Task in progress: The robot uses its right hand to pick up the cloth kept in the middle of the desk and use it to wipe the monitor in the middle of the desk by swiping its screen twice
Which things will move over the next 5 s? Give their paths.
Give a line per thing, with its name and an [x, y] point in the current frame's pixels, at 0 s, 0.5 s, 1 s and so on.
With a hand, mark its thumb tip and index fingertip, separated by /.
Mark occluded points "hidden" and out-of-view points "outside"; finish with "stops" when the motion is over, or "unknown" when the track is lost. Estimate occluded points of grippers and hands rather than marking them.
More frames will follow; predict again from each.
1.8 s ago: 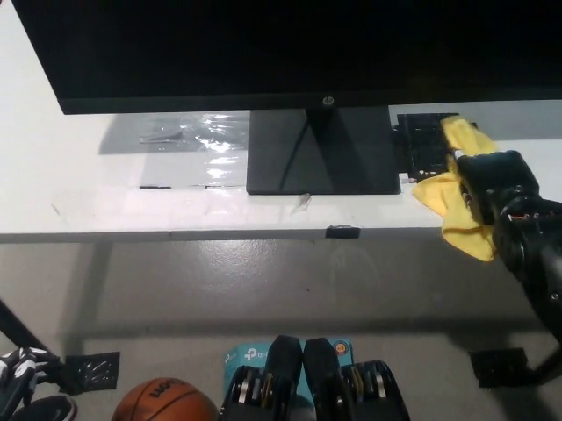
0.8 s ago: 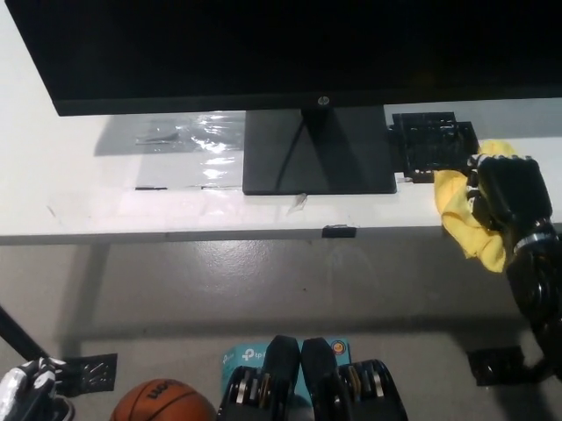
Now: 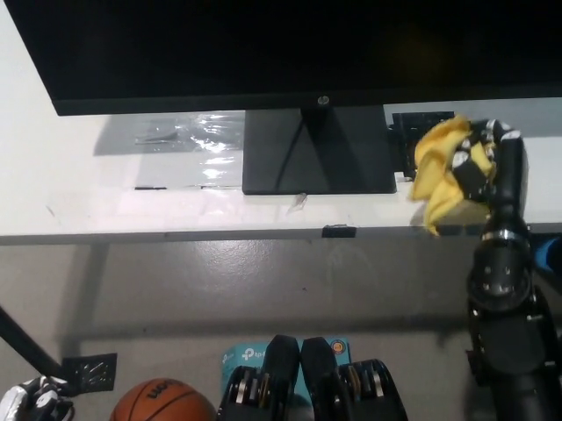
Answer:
yellow cloth: [456, 171] [499, 66] [541, 28] [508, 21] [443, 13] [296, 14] [227, 17] [304, 24] [401, 36] [422, 45] [409, 42]
right robot hand: [463, 147]/[467, 136] outside outside outside outside outside outside outside outside [433, 1]/[450, 0] [421, 0]/[439, 0]
left robot hand: [54, 402]/[69, 384] [54, 409]/[74, 398] [58, 415]/[79, 406] [61, 417]/[83, 409] [64, 418]/[85, 408] [67, 418]/[89, 409] [69, 419]/[91, 413] outside outside outside outside

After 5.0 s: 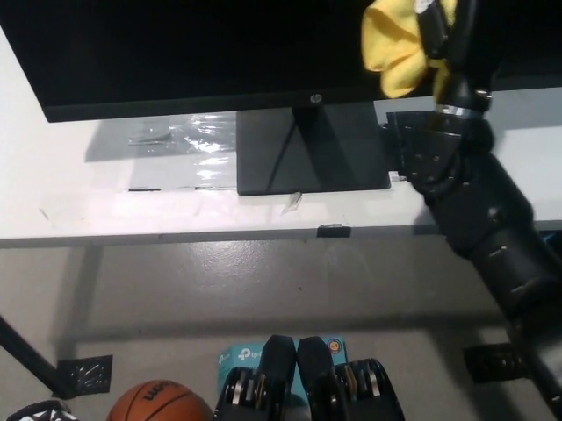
yellow cloth: [409, 42] [289, 33] [247, 36] [280, 44] [392, 138] [432, 186] [443, 183] [458, 199] [459, 206] stops
right robot hand: [421, 0]/[439, 0] outside outside outside [391, 76]/[396, 58] [426, 122]/[414, 101] [439, 110]/[432, 90] [420, 159]/[410, 105] [408, 188]/[392, 115] [404, 205]/[382, 121] [414, 268]/[402, 175]

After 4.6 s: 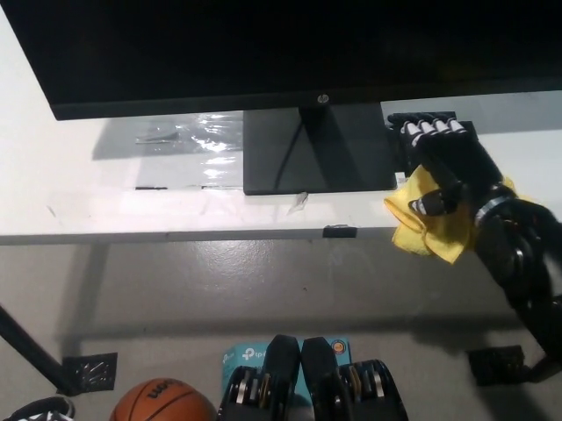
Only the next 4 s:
right robot hand: [410, 205]/[386, 122] [416, 283]/[406, 188] [413, 329]/[419, 241] [405, 328]/[423, 261] [397, 322]/[421, 259] [394, 321]/[419, 262] [395, 322]/[418, 264] [394, 325]/[418, 266] [395, 328]/[420, 268]
left robot hand: outside outside [52, 419]/[73, 416] [52, 419]/[73, 412] [47, 419]/[69, 408] [43, 419]/[66, 406] [32, 415]/[56, 397] [25, 411]/[51, 392] [27, 412]/[54, 392]

